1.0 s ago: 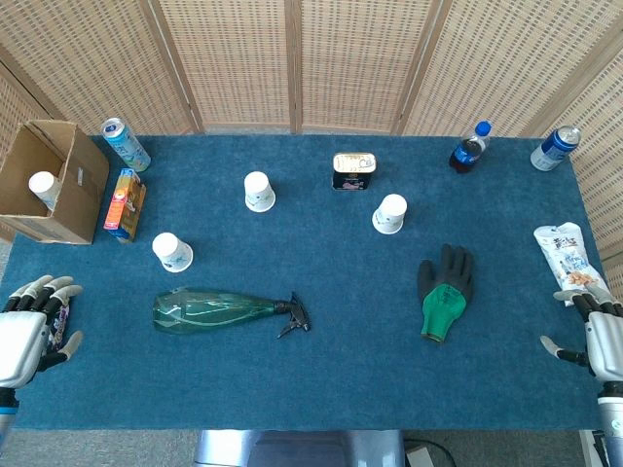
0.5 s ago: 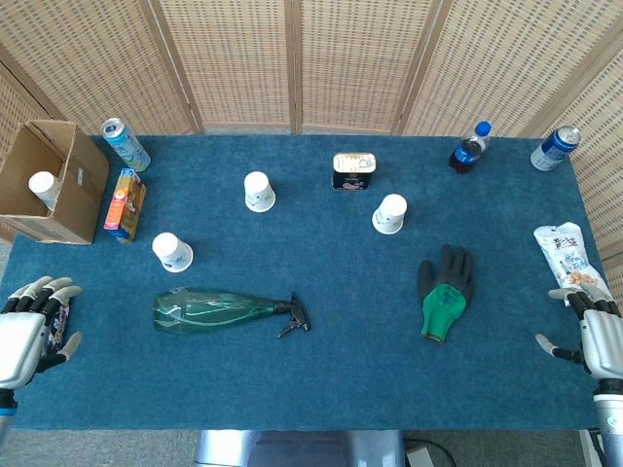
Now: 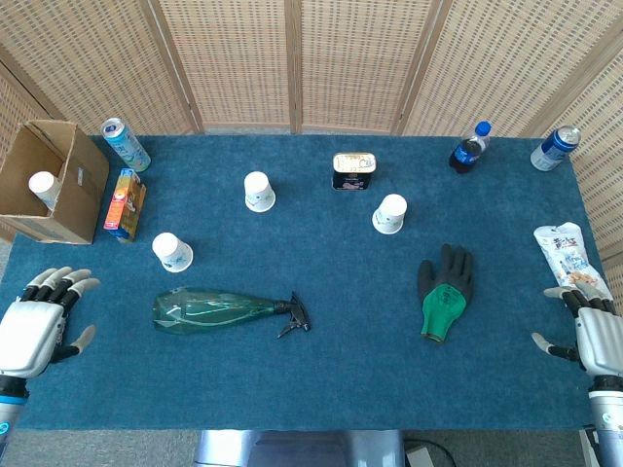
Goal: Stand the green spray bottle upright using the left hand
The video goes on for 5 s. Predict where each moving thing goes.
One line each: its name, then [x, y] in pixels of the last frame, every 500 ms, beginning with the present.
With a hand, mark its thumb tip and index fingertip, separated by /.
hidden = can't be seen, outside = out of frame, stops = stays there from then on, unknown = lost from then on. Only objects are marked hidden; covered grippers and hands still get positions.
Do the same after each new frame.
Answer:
green spray bottle: [223, 311] [223, 311] [223, 311] [223, 311] [223, 311] [221, 311] [216, 309] [227, 291] [195, 281] [185, 283] [199, 289]
left hand: [92, 328]/[98, 281] [138, 330]/[156, 282] [186, 332]/[210, 287] [232, 330]/[256, 287] [249, 327]/[273, 286] [253, 327]/[276, 289] [255, 320]/[274, 285] [264, 293]/[269, 257] [213, 269]/[207, 232] [189, 269]/[185, 240] [203, 282]/[203, 258]
right hand: [533, 335]/[544, 292] [536, 336]/[548, 293] [532, 338]/[543, 294] [529, 338]/[539, 294] [535, 338]/[547, 294] [542, 338]/[556, 294] [546, 336]/[563, 292] [535, 336]/[551, 291] [522, 334]/[537, 287] stops

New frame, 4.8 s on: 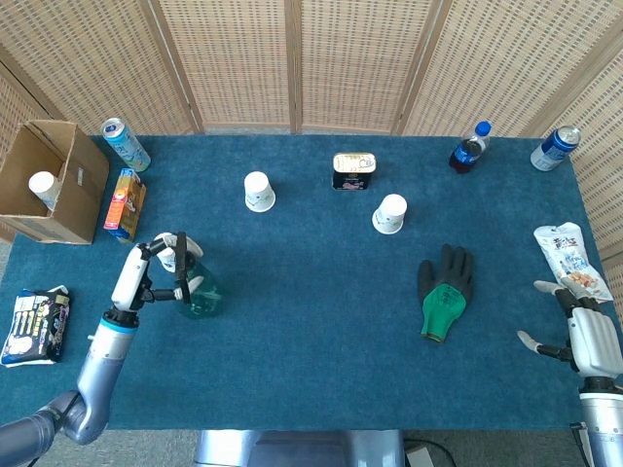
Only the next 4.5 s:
green spray bottle: [196, 286] [205, 294] stops
left hand: [201, 278]/[201, 254] [206, 289]/[206, 264] [203, 292]/[205, 261] [199, 293]/[201, 253] [197, 294]/[191, 239] [194, 297]/[180, 227] [182, 304]/[169, 226] [161, 307]/[148, 230] [117, 315]/[100, 254] [61, 354]/[45, 304]
right hand: [519, 333]/[534, 283] [519, 333]/[535, 283] [519, 334]/[535, 284] [518, 335]/[535, 285] [517, 336]/[534, 285] [516, 335]/[533, 284] [515, 334]/[532, 284] [512, 334]/[528, 283] [513, 330]/[528, 279] [532, 321]/[544, 270]

